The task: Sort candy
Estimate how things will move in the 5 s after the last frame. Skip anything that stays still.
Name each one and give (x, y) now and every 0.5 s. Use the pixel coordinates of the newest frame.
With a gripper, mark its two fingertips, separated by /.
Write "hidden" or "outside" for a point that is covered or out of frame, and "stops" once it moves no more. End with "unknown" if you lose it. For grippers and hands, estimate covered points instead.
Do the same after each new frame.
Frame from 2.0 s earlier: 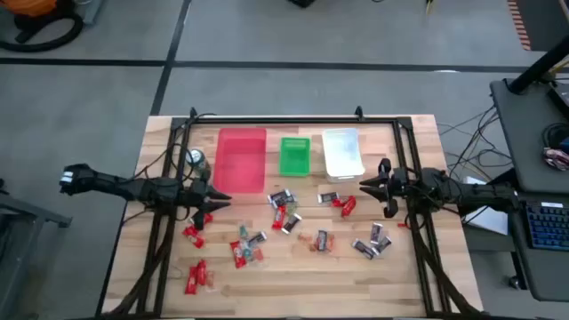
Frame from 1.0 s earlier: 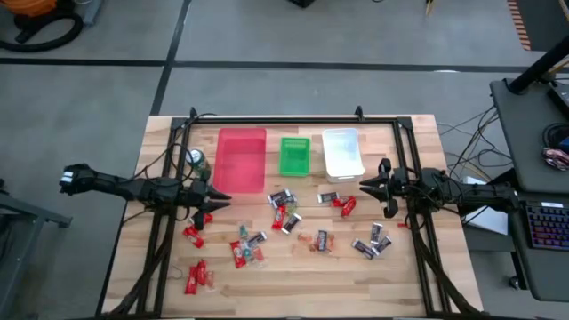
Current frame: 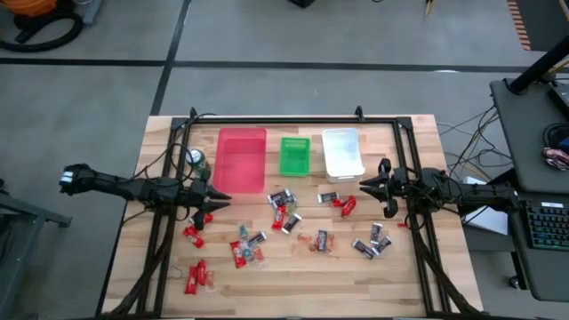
robot's left gripper: (231, 200)/(231, 204) (231, 200)/(231, 204) (231, 200)/(231, 204) (231, 200)/(231, 204) (226, 188)/(225, 192) (226, 179)/(224, 182) (243, 208)/(245, 211) (216, 228)/(219, 231) (201, 225)/(205, 228) (199, 215)/(207, 223) (203, 218)/(209, 224)
robot's right gripper: (358, 189)/(358, 186) (358, 189)/(358, 186) (358, 189)/(358, 186) (358, 189)/(358, 186) (358, 182)/(358, 180) (356, 182)/(356, 180) (357, 174)/(357, 172) stops

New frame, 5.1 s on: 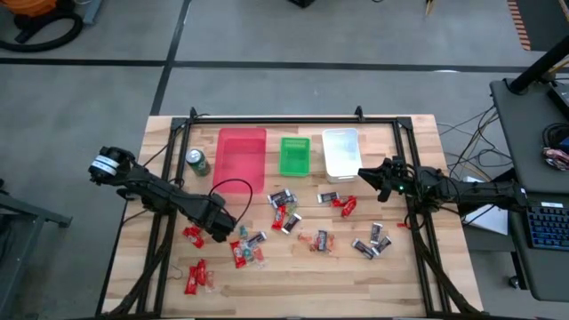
red wrapped candy bar: (202, 224) (204, 225) (224, 221) (264, 201) (292, 170) (297, 152) (298, 151) (301, 156) stops
robot's left gripper: (203, 218)/(209, 224) (206, 221)/(208, 222) (223, 224)/(223, 224) (278, 202)/(278, 202) (296, 166)/(296, 166) (300, 148)/(300, 149) (295, 147)/(298, 152) (291, 157)/(294, 164) (285, 195)/(287, 203) (278, 223)/(281, 232) (266, 242)/(269, 251)
robot's right gripper: (356, 174)/(357, 172) (356, 174)/(357, 172) (356, 174)/(357, 172) (356, 174)/(357, 172) (356, 174)/(357, 172) (356, 174)/(357, 172) (357, 174)/(357, 172) (356, 177)/(356, 175) (354, 189)/(354, 188) (354, 209)/(356, 208) (365, 235)/(367, 233)

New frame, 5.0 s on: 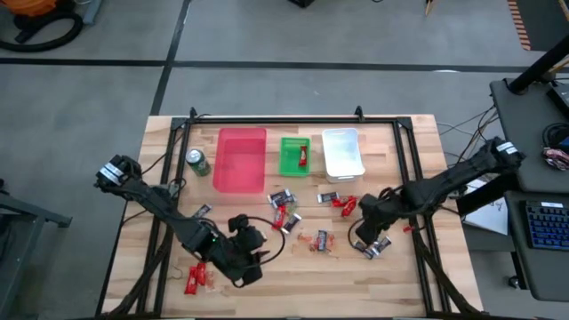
brown and silver candy bar: (363, 249) (363, 249) hidden (363, 249) hidden hidden (313, 205) (329, 166) (340, 147) (339, 150) (338, 154)
robot's left gripper: (266, 242)/(269, 251) (265, 244)/(267, 254) (265, 243)/(267, 252) (265, 241)/(268, 250) (265, 241)/(268, 250) (265, 250)/(267, 259) (265, 251)/(266, 261) (253, 240)/(256, 248) (253, 237)/(256, 246) (252, 240)/(255, 249) (242, 252)/(247, 259)
robot's right gripper: (365, 235)/(367, 233) (362, 251)/(364, 248) (361, 255)/(366, 247) (361, 251)/(363, 249) (357, 250)/(357, 250) (335, 231)/(335, 231) (313, 207)/(313, 207) (332, 150)/(332, 150) (343, 144)/(343, 144) (334, 150)/(341, 146) (318, 184)/(321, 178)

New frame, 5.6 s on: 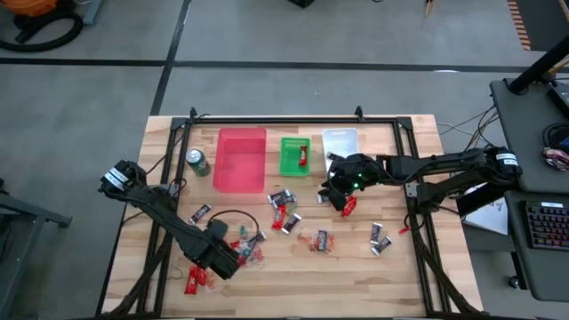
robot's left gripper: (206, 245)/(213, 250) (197, 242)/(203, 246) (194, 239)/(205, 244) (197, 239)/(205, 243) (205, 245)/(206, 245) (216, 252)/(218, 254) (204, 246)/(207, 256) (205, 243)/(204, 252) (198, 242)/(197, 252) (198, 240)/(197, 249) (203, 247)/(203, 250)

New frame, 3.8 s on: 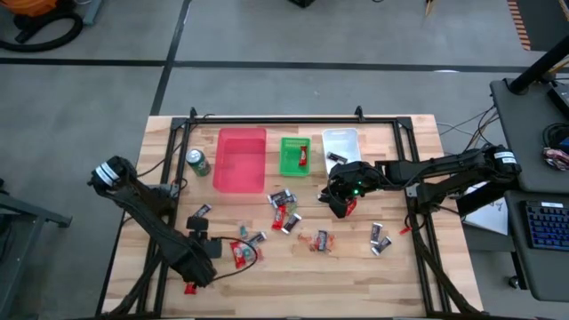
red wrapped candy bar: hidden hidden hidden (214, 247) (229, 236) (245, 216) (258, 200) (264, 203) (267, 203) (271, 195) (292, 161)
robot's left gripper: (202, 242)/(201, 252) (198, 241)/(196, 250) (199, 242)/(199, 247) (211, 248)/(211, 248) (226, 239)/(226, 239) (250, 213)/(250, 213) (263, 199)/(263, 199) (268, 202)/(268, 202) (271, 204)/(271, 204) (270, 203)/(271, 204) (258, 195)/(261, 199)
robot's right gripper: (319, 199)/(321, 193) (319, 199)/(321, 193) (319, 199)/(321, 193) (319, 200)/(321, 194) (318, 202)/(319, 195) (305, 205)/(305, 196) (285, 207)/(285, 196) (273, 207)/(274, 192) (270, 200)/(270, 195) (272, 192)/(272, 191) (289, 155)/(289, 155)

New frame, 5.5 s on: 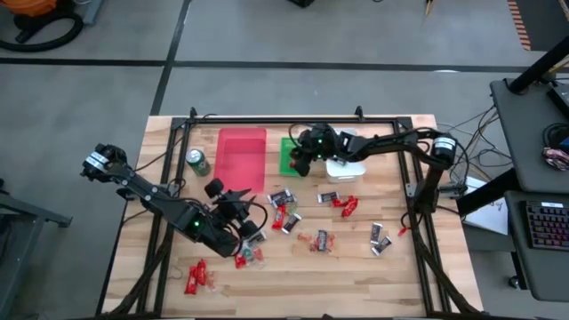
brown and silver candy bar: hidden hidden hidden hidden hidden hidden hidden hidden (243, 236) (268, 235) (277, 239)
robot's left gripper: (252, 190)/(256, 194) (255, 204)/(258, 209) (216, 221)/(220, 224) (195, 217)/(197, 218) (192, 213)/(200, 217) (195, 210)/(205, 216) (200, 213)/(204, 216) (214, 226)/(214, 226) (253, 242)/(253, 242) (269, 241)/(269, 241) (277, 244)/(277, 244)
robot's right gripper: (290, 153)/(292, 150) (293, 151)/(298, 145) (292, 184)/(294, 176) (300, 203)/(301, 194) (311, 208)/(311, 199) (308, 207)/(309, 198) (307, 207)/(308, 198) (311, 209)/(311, 201) (300, 221)/(299, 212) (284, 238)/(281, 227) (283, 246)/(278, 236)

